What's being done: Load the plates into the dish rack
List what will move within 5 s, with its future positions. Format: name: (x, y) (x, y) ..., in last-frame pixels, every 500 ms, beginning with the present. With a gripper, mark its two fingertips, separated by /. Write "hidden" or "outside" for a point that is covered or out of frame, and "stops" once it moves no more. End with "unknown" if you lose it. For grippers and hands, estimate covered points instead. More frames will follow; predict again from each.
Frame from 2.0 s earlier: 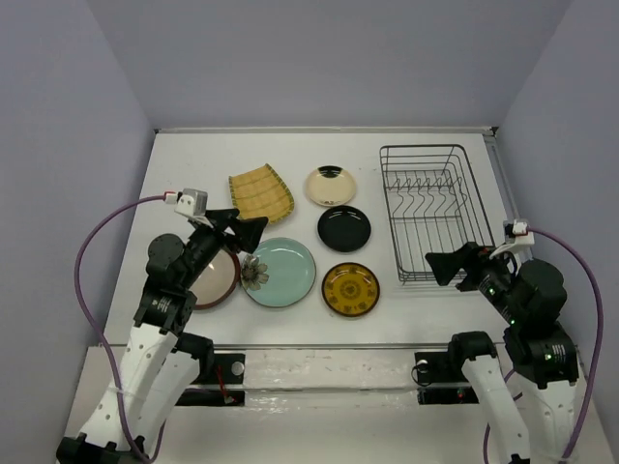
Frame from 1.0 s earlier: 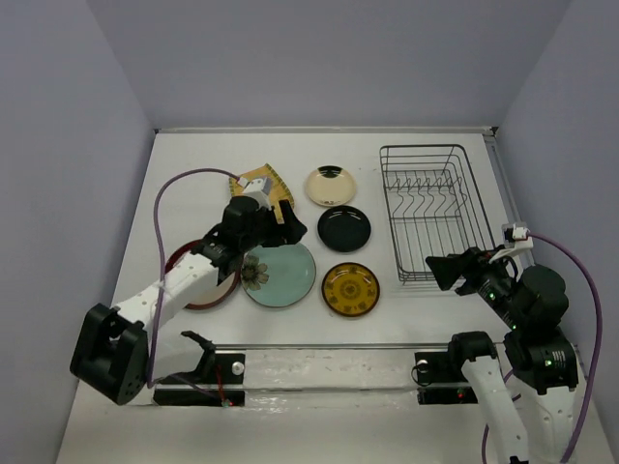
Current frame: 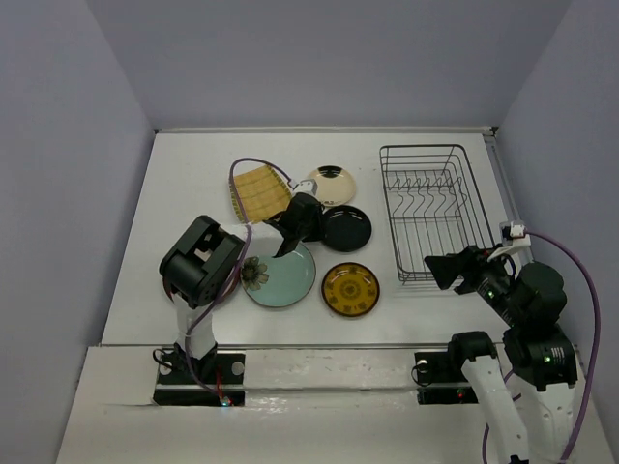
black plate: (345, 228) (339, 231) (339, 230) (362, 219) (407, 185) (452, 151) (470, 161) (460, 177) (453, 189) stops
robot's left gripper: (320, 230)/(328, 230) (317, 223)/(317, 223) (303, 212)/(303, 212) (322, 233)/(323, 233) (311, 221)/(333, 234) (284, 228)/(310, 246) (282, 229)/(307, 249) (285, 232)/(309, 252) (291, 238)/(316, 255) (300, 256)/(325, 268) (307, 289)/(331, 295)
robot's right gripper: (425, 255)/(443, 253) (418, 255)/(436, 253) (394, 244)/(409, 242) (374, 240)/(385, 237) (373, 228)/(373, 228) (468, 151)/(469, 151) (486, 156)/(487, 157) (477, 168)/(477, 168) (465, 183)/(471, 184) (459, 176)/(485, 184) (438, 188)/(460, 196)

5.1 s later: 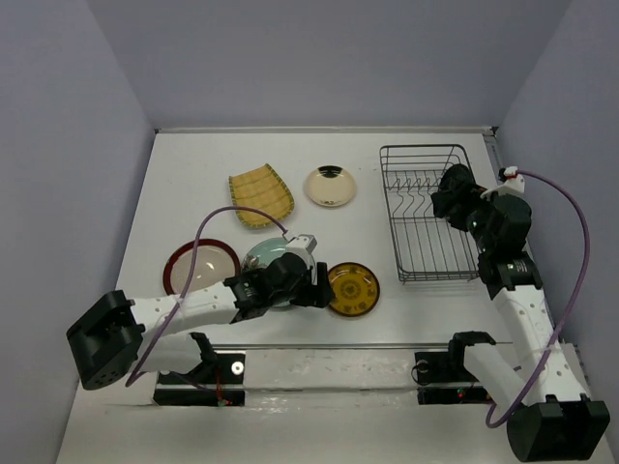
amber patterned plate: (350, 289) (350, 289) (351, 290) (346, 278) (346, 238) (395, 183) (454, 160) (455, 172) (450, 183) (446, 190) (446, 190)
robot's left gripper: (310, 290)/(334, 294) (318, 295)/(338, 296) (335, 288)/(335, 288) (321, 268)/(321, 268) (298, 242)/(309, 246) (278, 234)/(308, 251) (275, 235)/(304, 254) (275, 234)/(304, 254) (274, 234)/(304, 250) (276, 237)/(305, 244) (292, 214)/(317, 208)
robot's right gripper: (432, 194)/(452, 201) (425, 203)/(443, 208) (411, 215)/(427, 216) (359, 248)/(375, 240) (343, 259)/(344, 259) (429, 177)/(430, 177) (470, 172)/(471, 172) (465, 183)/(466, 183) (453, 189)/(471, 192) (440, 174)/(464, 180) (387, 211)/(407, 214)

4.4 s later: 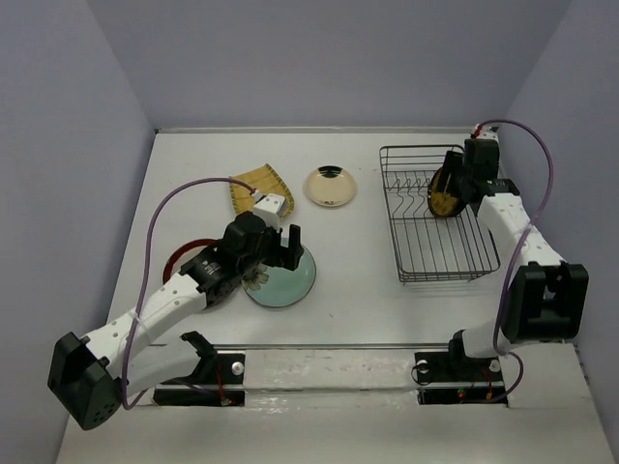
cream plate with dark patch: (330, 186) (330, 186) (330, 186) (330, 185) (335, 186) (344, 192) (345, 204) (346, 216) (344, 224) (406, 185) (438, 184)
robot's left gripper: (273, 239)/(303, 250) (283, 228)/(309, 225) (312, 199)/(333, 192) (313, 208)/(330, 200) (320, 203)/(329, 199) (320, 194)/(321, 194) (308, 179)/(309, 179) (308, 200)/(309, 200) (311, 213)/(317, 215) (279, 220)/(307, 236) (271, 220)/(300, 237)
robot's right gripper: (444, 184)/(469, 189) (407, 197)/(428, 201) (395, 212)/(414, 212) (394, 219)/(413, 218) (392, 223)/(412, 221) (391, 223)/(410, 221) (375, 222)/(399, 221) (364, 218)/(387, 215) (362, 219)/(362, 219) (425, 185)/(425, 185) (468, 176)/(468, 176)

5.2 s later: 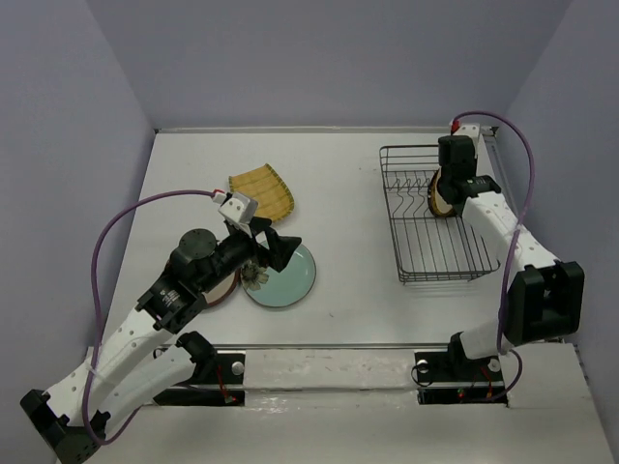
teal flower plate: (278, 272) (278, 272) (278, 272) (278, 272) (278, 272) (276, 272) (275, 274) (284, 265) (313, 232) (371, 172) (423, 144)
robot's right gripper: (464, 181)/(464, 181) (446, 188)/(457, 188) (407, 181)/(428, 184) (307, 243)/(323, 240) (297, 258)/(314, 257) (298, 269)/(310, 270) (299, 272)/(303, 273) (319, 266)/(319, 266) (339, 235)/(339, 235) (406, 168)/(406, 168) (455, 144)/(455, 144)

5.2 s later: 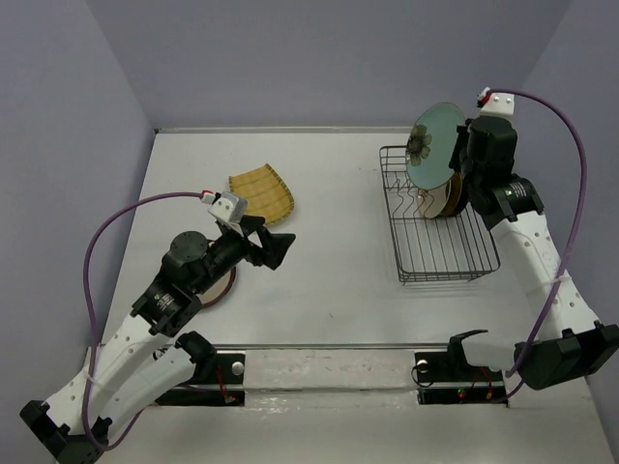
teal flower plate: (436, 146) (441, 151) (441, 156) (435, 169) (430, 180) stops
red-rimmed plate: (197, 275) (197, 275) (197, 275) (197, 275) (197, 275) (197, 275) (197, 275) (197, 275) (197, 275) (214, 280) (268, 244)
robot's left gripper: (265, 218)/(294, 234) (266, 219)/(294, 234) (266, 219)/(295, 235) (266, 219)/(295, 235) (266, 219)/(294, 235) (265, 218)/(293, 234) (252, 214)/(283, 226) (231, 205)/(263, 216) (232, 209)/(264, 219) stops
robot's right gripper: (466, 144)/(466, 144) (470, 140)/(470, 140) (466, 142)/(466, 142) (457, 156)/(457, 156) (451, 166)/(451, 166) (440, 174)/(454, 174) (388, 158)/(414, 162) (260, 248)/(271, 247) (225, 271)/(238, 270) (227, 271)/(227, 271) (294, 250)/(294, 250)

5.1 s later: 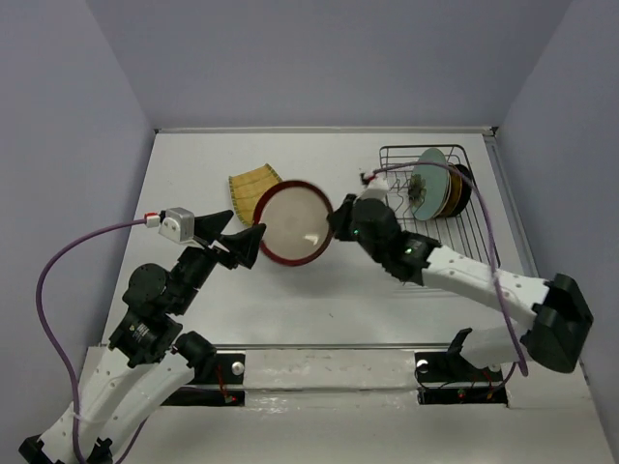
red-rimmed plate: (293, 222) (399, 138) hidden hidden (415, 178) (420, 185) stops
yellow woven bamboo plate: (261, 196) (261, 196) (261, 196) (261, 196) (261, 196) (261, 196) (261, 196) (262, 196) (269, 198) (302, 214) (321, 236)
robot's left gripper: (233, 210)/(265, 222) (235, 210)/(266, 223) (235, 211)/(266, 223) (235, 211)/(266, 223) (236, 210)/(267, 223) (245, 209)/(277, 216) (226, 218)/(254, 210) (226, 213)/(245, 201) (244, 197)/(245, 196) (289, 210)/(289, 210) (296, 237)/(296, 237)
robot's right gripper: (329, 215)/(329, 215) (447, 119)/(447, 119) (437, 128)/(437, 128) (443, 141)/(443, 141) (434, 161)/(434, 161) (413, 168)/(442, 165) (399, 182)/(431, 184) (377, 226)/(399, 223) (363, 236)/(383, 232) (341, 236)/(362, 233) (335, 232)/(350, 226)

